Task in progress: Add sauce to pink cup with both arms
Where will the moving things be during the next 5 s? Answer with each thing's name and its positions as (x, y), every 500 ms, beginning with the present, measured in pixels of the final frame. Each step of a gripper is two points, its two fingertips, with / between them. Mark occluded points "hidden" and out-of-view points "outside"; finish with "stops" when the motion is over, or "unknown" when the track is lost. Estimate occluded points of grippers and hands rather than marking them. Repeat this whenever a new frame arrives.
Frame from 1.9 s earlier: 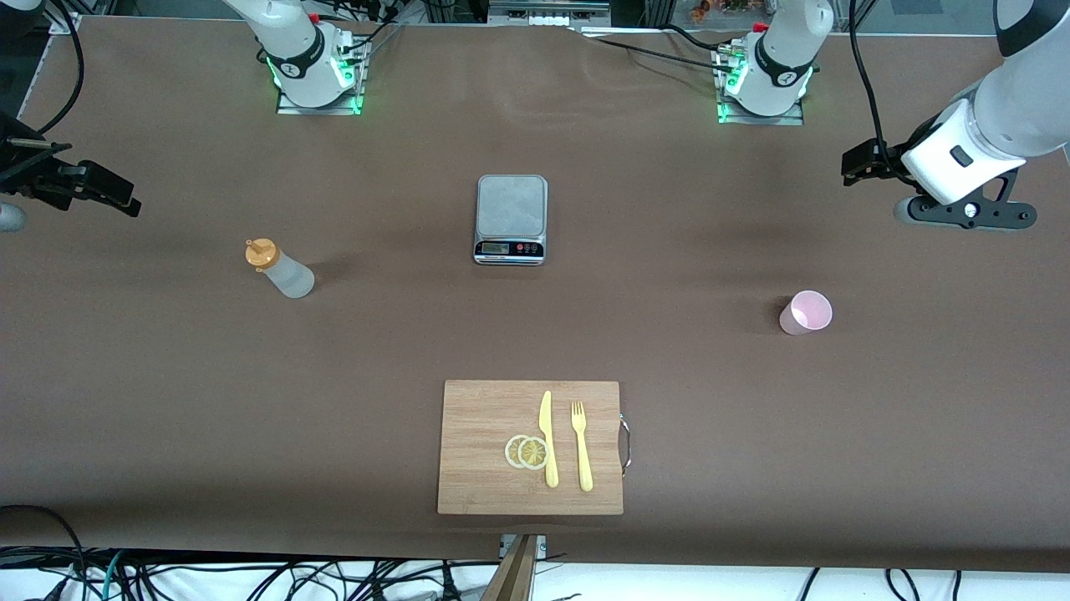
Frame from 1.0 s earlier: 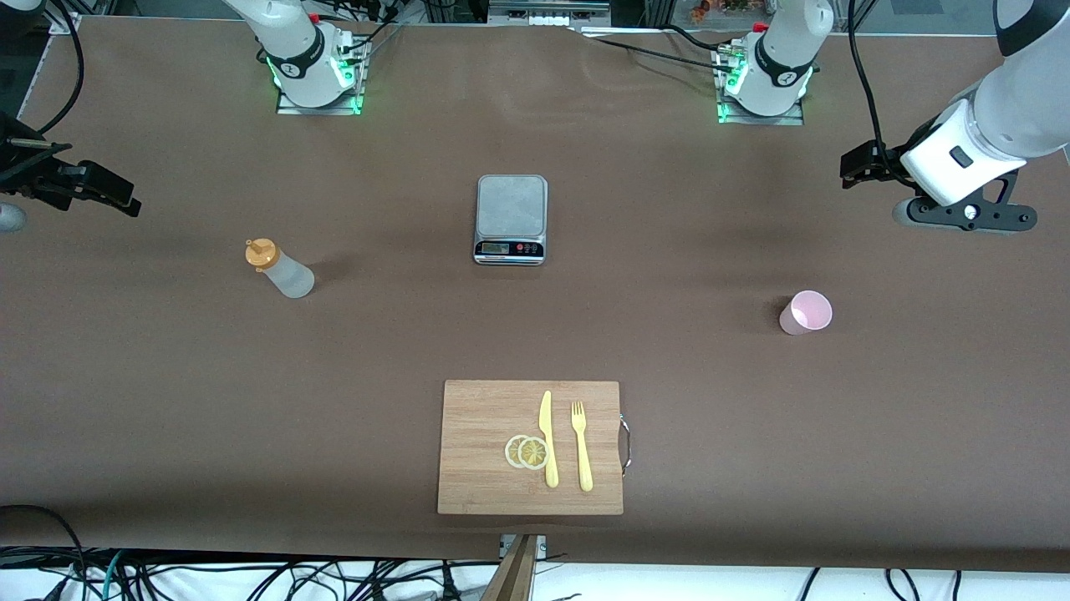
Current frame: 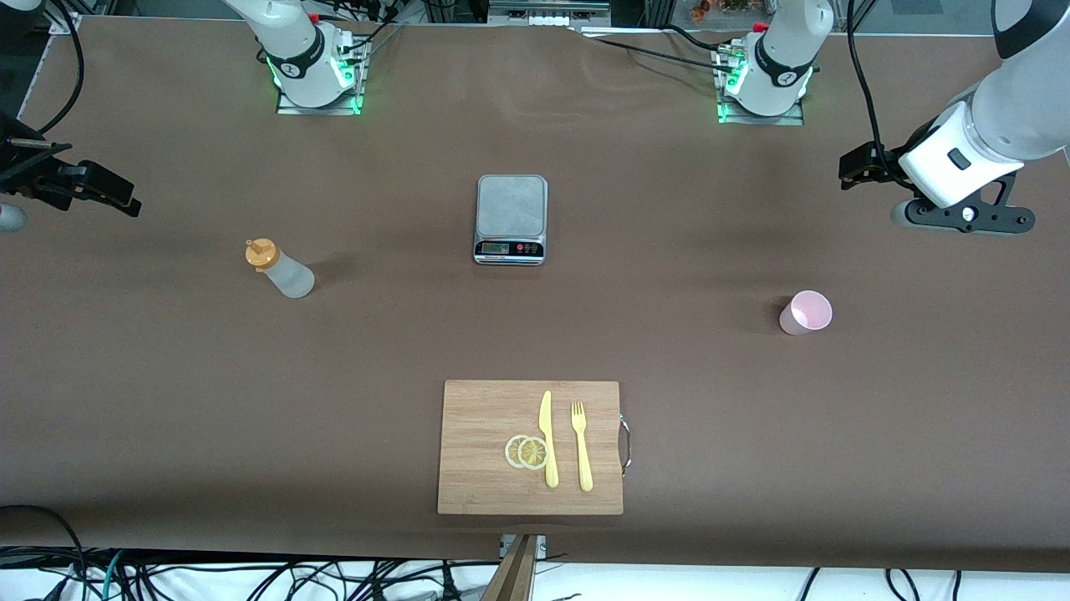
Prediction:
robot's left gripper: (847, 181)/(914, 188) (847, 182)/(914, 188) (847, 182)/(914, 189) (847, 182)/(914, 189) (847, 182)/(914, 189) (851, 186)/(919, 192) (857, 229)/(918, 234) (834, 296)/(888, 300) (829, 317)/(878, 319) (815, 316)/(860, 319) (822, 317)/(840, 318)

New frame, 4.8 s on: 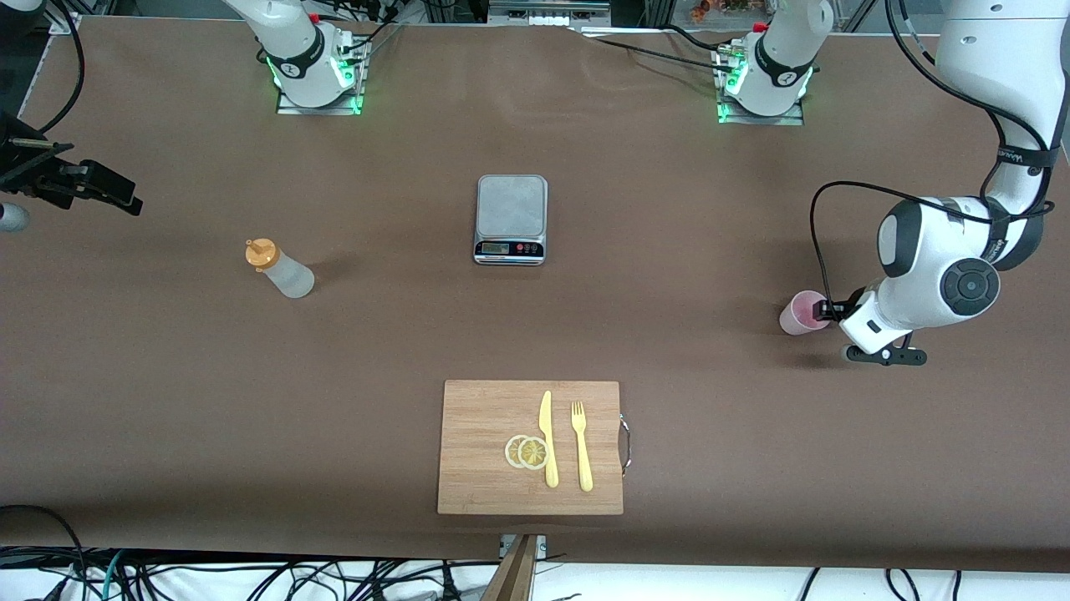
pink cup: (806, 312) (790, 314) (774, 315) (711, 299) hidden hidden hidden hidden (512, 205) stops
robot's left gripper: (816, 316)/(850, 318) (827, 319)/(829, 319) (806, 320)/(807, 321) (684, 281)/(686, 282) (585, 223)/(587, 223) (537, 200)/(539, 201) (525, 203)/(527, 203) (518, 203)/(533, 208) (525, 197)/(574, 206) (647, 232)/(706, 238) (819, 239)/(881, 246)
robot's right gripper: (71, 203)/(136, 209) (72, 203)/(136, 209) (72, 203)/(136, 209) (72, 203)/(136, 209) (72, 203)/(136, 209) (72, 203)/(136, 209) (72, 203)/(136, 209) (73, 203)/(137, 209) (94, 215)/(156, 217) (138, 256)/(182, 225) (165, 271)/(179, 223)

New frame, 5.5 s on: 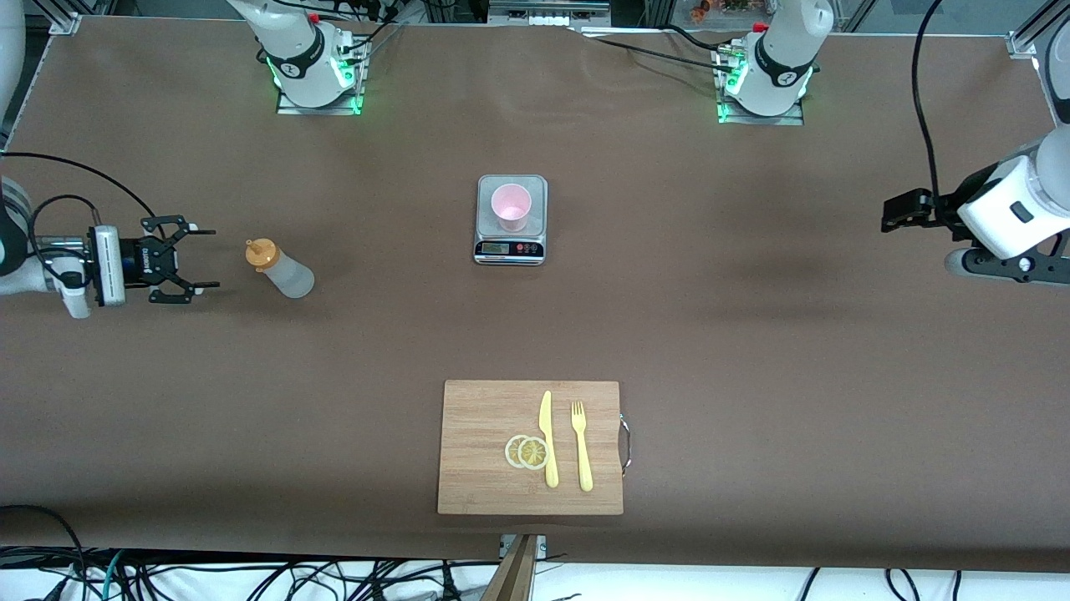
sauce bottle with orange cap: (281, 269) (281, 269) (281, 269) (281, 269) (281, 269) (284, 276) (296, 284) (336, 276) (400, 254) hidden (431, 219)
robot's left gripper: (887, 224)/(952, 232) (902, 208)/(968, 216) stops
robot's right gripper: (220, 282)/(216, 234) (249, 286)/(245, 242) (269, 284)/(265, 241) (288, 288)/(284, 246) (303, 291)/(297, 249) (311, 281)/(307, 262) (323, 285)/(318, 270) (349, 278)/(344, 264) (394, 259)/(391, 244) (422, 238)/(420, 223) (424, 229)/(423, 214)

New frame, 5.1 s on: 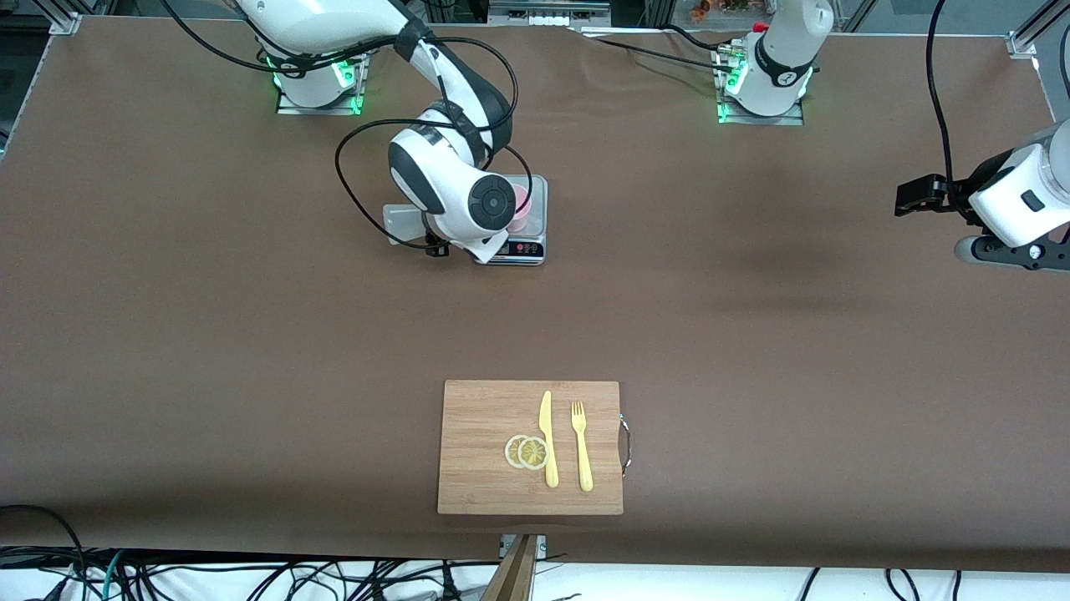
sauce bottle with orange cap: (431, 219) (441, 211) (432, 226) (422, 242) (358, 272) (316, 284) (288, 289) (289, 282) stops
robot's right gripper: (424, 229)/(423, 214) (431, 223)/(431, 207) (430, 223)/(429, 208) (416, 246)/(414, 231) (371, 282)/(367, 266) (336, 294)/(332, 279) (314, 290)/(311, 276) (318, 285)/(314, 270) (304, 297)/(292, 255) (262, 299)/(251, 256) (217, 306)/(214, 256)

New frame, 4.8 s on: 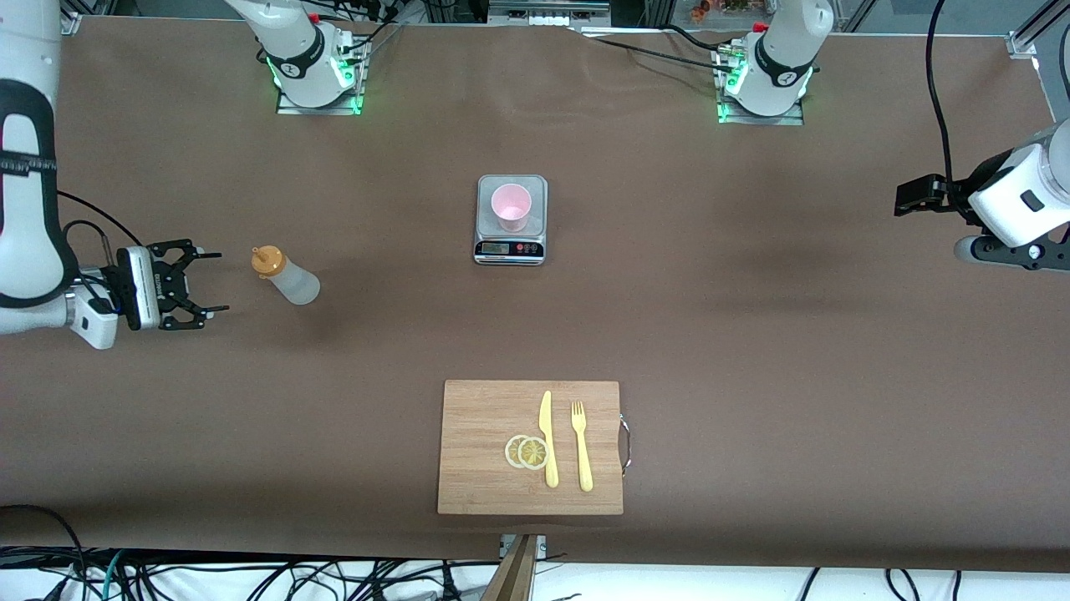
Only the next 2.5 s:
robot's right gripper: (227, 304)/(220, 257) (206, 298)/(218, 248) (196, 277)/(236, 241) (161, 258)/(217, 245) (97, 223)/(161, 228) (48, 202)/(112, 213)

